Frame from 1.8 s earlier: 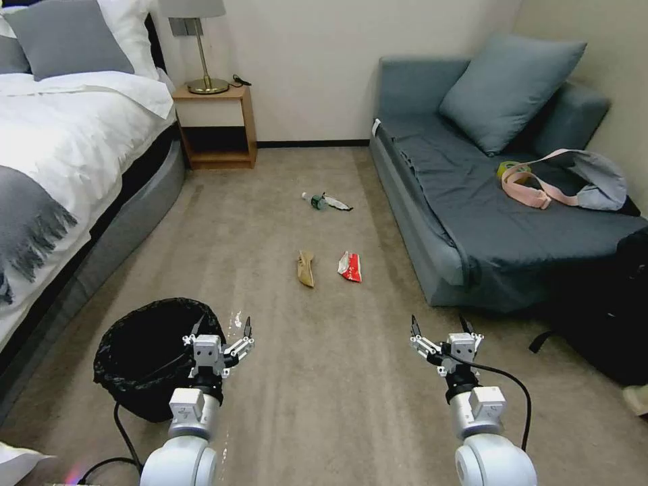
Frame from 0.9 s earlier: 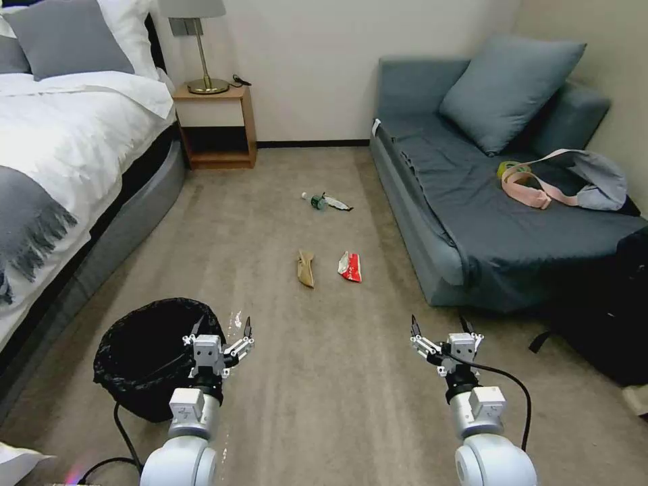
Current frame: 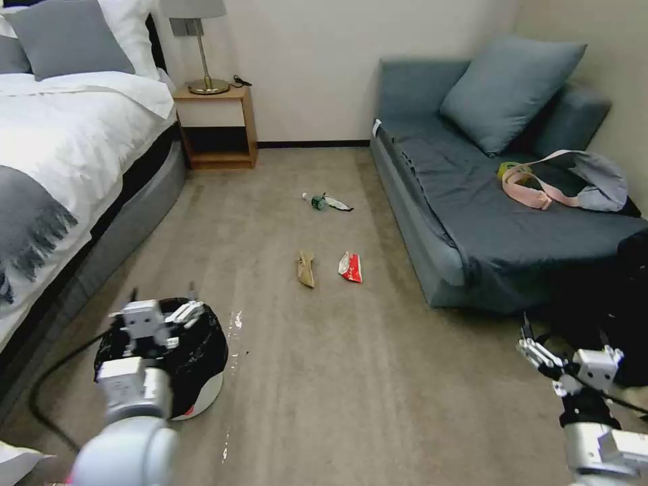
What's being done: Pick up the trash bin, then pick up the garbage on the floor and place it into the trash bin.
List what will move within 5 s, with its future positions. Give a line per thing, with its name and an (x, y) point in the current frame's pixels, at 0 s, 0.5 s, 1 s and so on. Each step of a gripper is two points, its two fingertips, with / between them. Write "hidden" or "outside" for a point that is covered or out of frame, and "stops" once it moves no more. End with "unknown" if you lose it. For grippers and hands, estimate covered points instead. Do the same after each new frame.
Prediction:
trash bin with black liner: (162, 359) (162, 359) (162, 359) (162, 359) (162, 359) (165, 360) (174, 361) (187, 353) (194, 337) (191, 330) (187, 325)
robot's left gripper: (150, 293)/(206, 286) (92, 330)/(147, 322) (77, 349)/(131, 335) (74, 355)/(125, 339) (90, 372)/(135, 356) (108, 373)/(128, 365) (124, 369)/(126, 368) (146, 345)/(148, 345) (149, 327)/(150, 327) (140, 321)/(141, 321) (138, 322)/(139, 321)
robot's right gripper: (596, 346)/(531, 337) (575, 310)/(513, 309) (546, 316)/(487, 319) (536, 318)/(480, 323) (526, 320)/(472, 326) (531, 322)/(477, 326) (532, 319)/(477, 322) (537, 306)/(481, 312) (544, 317)/(485, 319) (529, 319)/(473, 325) (516, 321)/(462, 329)

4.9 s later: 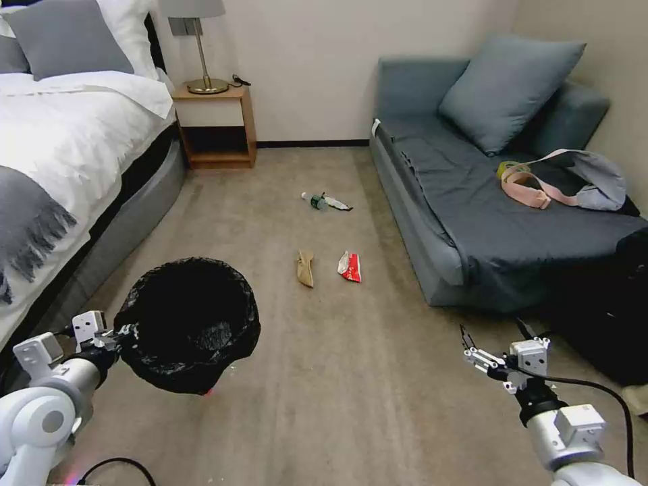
trash bin with black liner: (188, 325) (184, 323) (179, 320) (174, 318) (170, 316) (168, 315) (166, 314) (164, 313) (161, 312) (159, 311) (150, 314)
red and white wrapper: (350, 267) (349, 273) (348, 279) (350, 291) (351, 307) (352, 325) (354, 342) (356, 359) (358, 376) (359, 394) (359, 396)
brown paper bag: (306, 268) (303, 275) (301, 281) (302, 293) (300, 310) (299, 329) (298, 347) (297, 365) (296, 383) (295, 402) (295, 404)
plastic bottle with green label: (316, 201) (314, 205) (311, 209) (312, 216) (312, 225) (312, 234) (311, 243) (311, 253) (311, 262) (311, 271) (311, 272)
robot's left gripper: (139, 321)/(140, 321) (135, 320)/(136, 319) (129, 317)/(130, 317) (124, 316)/(125, 316) (113, 315)/(114, 315) (107, 313)/(108, 312) (105, 313)/(106, 313) (106, 312)/(107, 312) (114, 310)/(115, 310) (111, 307)/(112, 306) (100, 310)/(101, 310)
robot's right gripper: (517, 321)/(463, 329) (513, 322)/(459, 331) (509, 324)/(456, 333) (507, 324)/(454, 333) (503, 324)/(451, 333) (501, 325)/(449, 334) (503, 324)/(451, 334) (496, 325)/(445, 335) (465, 305)/(422, 323) (405, 330)/(371, 341) (380, 368)/(348, 371)

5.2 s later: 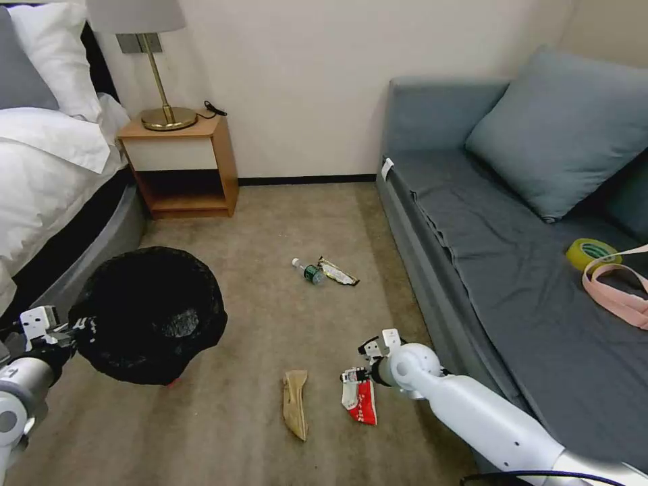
trash bin with black liner: (149, 315) (148, 317) (158, 323) (169, 328) (179, 334) (185, 336) (191, 337) (193, 333) (180, 334) (155, 331) (144, 332)
red and white wrapper: (359, 396) (359, 396) (354, 343) (349, 291) (344, 238) (244, 266) (145, 295) (184, 315) (192, 341) (172, 344) (162, 344)
robot's left gripper: (98, 312)/(99, 312) (97, 315)/(98, 314) (102, 316)/(103, 315) (117, 324)/(118, 324) (134, 330)/(135, 330) (150, 331)/(151, 331) (150, 331)/(150, 331) (152, 327)/(153, 327) (136, 328)/(137, 328) (106, 332)/(107, 332) (97, 333)/(98, 333)
robot's right gripper: (374, 373)/(342, 378) (369, 392)/(341, 398) (361, 398)/(348, 401) (372, 373)/(372, 373) (340, 237)/(340, 237) (210, 212)/(210, 212) (148, 303)/(148, 304) (192, 317)/(187, 321) (214, 268)/(189, 290) (307, 237)/(274, 255) (299, 358)/(265, 373)

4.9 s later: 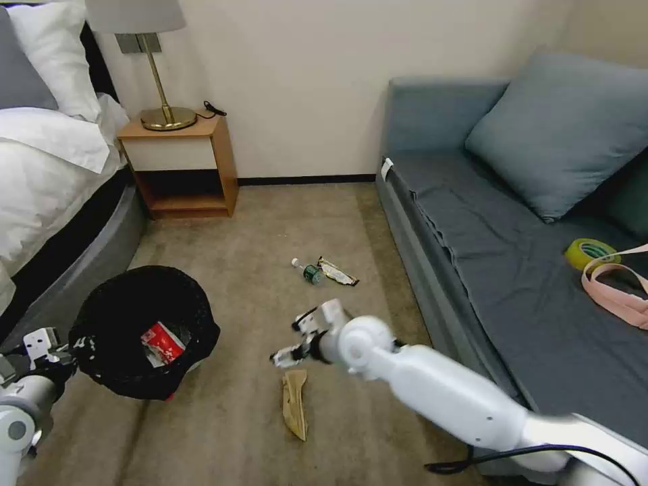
trash bin with black liner: (145, 332) (142, 334) (138, 335) (137, 335) (139, 335) (144, 336) (158, 338) (172, 339) (180, 339) (183, 339) (176, 337)
red and white wrapper: (162, 344) (160, 346) (157, 347) (156, 347) (158, 347) (163, 347) (176, 349) (190, 351) (199, 353) (203, 352) (195, 349)
brown paper bag: (295, 404) (295, 404) (295, 404) (295, 403) (300, 376) (303, 297) (233, 234) (155, 245) (158, 292) (178, 329) (194, 343)
robot's left gripper: (96, 333)/(97, 332) (90, 336)/(91, 336) (90, 336)/(91, 336) (87, 338)/(88, 338) (91, 336)/(92, 336) (94, 337)/(95, 336) (114, 338)/(115, 337) (128, 337)/(129, 337) (140, 336)/(141, 335) (140, 335)/(141, 334) (129, 336)/(130, 335)
robot's right gripper: (304, 349)/(271, 363) (298, 379)/(265, 396) (309, 386)/(279, 405) (305, 393)/(287, 405) (300, 380)/(298, 381) (317, 297)/(316, 297) (237, 212)/(236, 212) (125, 272)/(124, 272) (153, 310)/(153, 311) (182, 309)/(171, 330) (244, 209)/(214, 245)

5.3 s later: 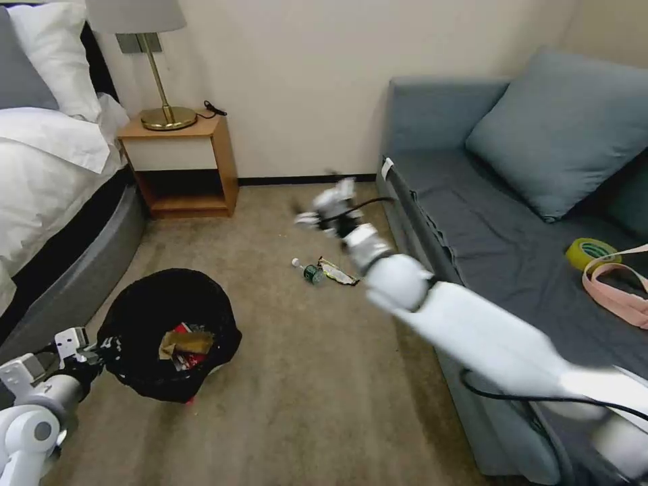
trash bin with black liner: (169, 335) (158, 332) (161, 333) (155, 333) (152, 334) (146, 331) (140, 329) (134, 327) (130, 326) stops
red and white wrapper: (187, 346) (176, 344) (179, 345) (173, 346) (170, 347) (165, 344) (160, 341) (155, 339) (152, 339) stops
brown paper bag: (186, 343) (174, 341) (177, 342) (171, 343) (169, 344) (164, 341) (158, 339) (153, 337) (150, 337) stops
plastic bottle with green label: (311, 272) (311, 272) (311, 272) (311, 272) (311, 274) (310, 282) (309, 289) (309, 300) (309, 323) (309, 351) (309, 362)
robot's left gripper: (122, 332)/(123, 331) (109, 330)/(110, 329) (115, 332)/(116, 332) (106, 333)/(107, 332) (102, 333)/(103, 333) (96, 331)/(97, 331) (86, 332)/(87, 331) stops
robot's right gripper: (341, 170)/(303, 197) (439, 211)/(391, 222) (467, 259)/(415, 266) (452, 271)/(401, 279) (445, 270)/(396, 280) (445, 269)/(395, 280) (440, 270)/(391, 282) (436, 270)/(388, 283) (434, 270)/(386, 283) (433, 271)/(385, 284) (428, 272)/(382, 286)

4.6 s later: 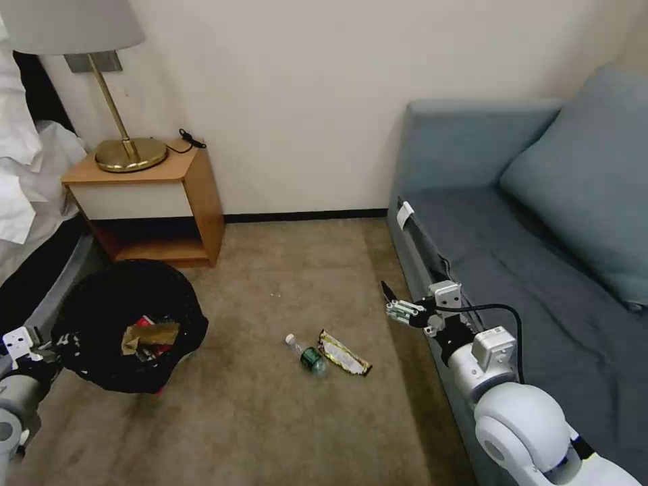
trash bin with black liner: (130, 326) (128, 327) (126, 328) (125, 330) (127, 331) (116, 333) (108, 334) (111, 335) (121, 336) (135, 338) (152, 340)
red and white wrapper: (151, 339) (149, 340) (147, 340) (146, 340) (147, 340) (139, 342) (131, 344) (134, 345) (142, 346) (155, 349) (172, 349)
brown paper bag: (150, 336) (148, 337) (145, 338) (144, 338) (146, 339) (137, 342) (129, 344) (132, 344) (141, 346) (154, 348) (170, 348)
plastic bottle with green label: (309, 356) (308, 364) (308, 371) (308, 376) (308, 376) (308, 376) (308, 376) (308, 376) (307, 354) (244, 275) (168, 240)
robot's left gripper: (79, 329)/(81, 328) (85, 330)/(86, 329) (95, 322)/(96, 322) (73, 329)/(74, 329) (77, 329)/(79, 329) (65, 334)/(67, 333) (56, 337)/(57, 336) (62, 336)/(63, 336) (71, 336)/(72, 335) (86, 337)/(87, 337) (107, 337)/(108, 336)
robot's right gripper: (432, 271)/(384, 285) (424, 267)/(379, 281) (344, 260)/(312, 284) (316, 320)/(291, 344) (304, 353)/(281, 377) (314, 359)/(293, 383) (322, 368)/(301, 392) (320, 376)/(307, 391) (313, 368)/(309, 373) (287, 259)/(281, 263) (166, 247)/(158, 254)

